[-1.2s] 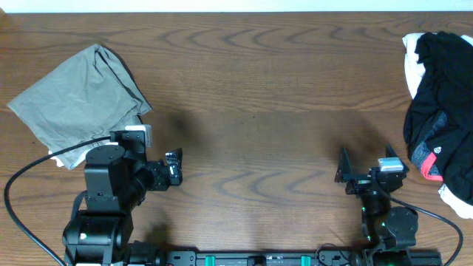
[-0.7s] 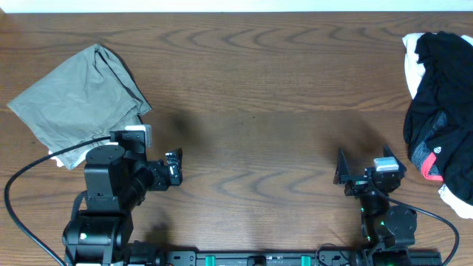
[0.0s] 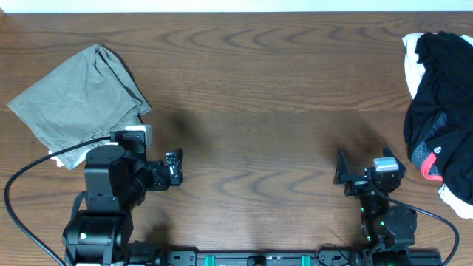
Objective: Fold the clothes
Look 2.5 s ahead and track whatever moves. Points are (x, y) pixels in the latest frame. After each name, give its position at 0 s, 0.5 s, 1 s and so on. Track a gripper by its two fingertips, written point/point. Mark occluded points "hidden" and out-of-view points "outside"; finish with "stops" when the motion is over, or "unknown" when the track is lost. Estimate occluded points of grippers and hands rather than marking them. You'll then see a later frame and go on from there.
robot's left gripper: (143, 150)/(182, 151) (129, 167)/(170, 167) (134, 164)/(173, 165) (135, 149)/(175, 151) stops

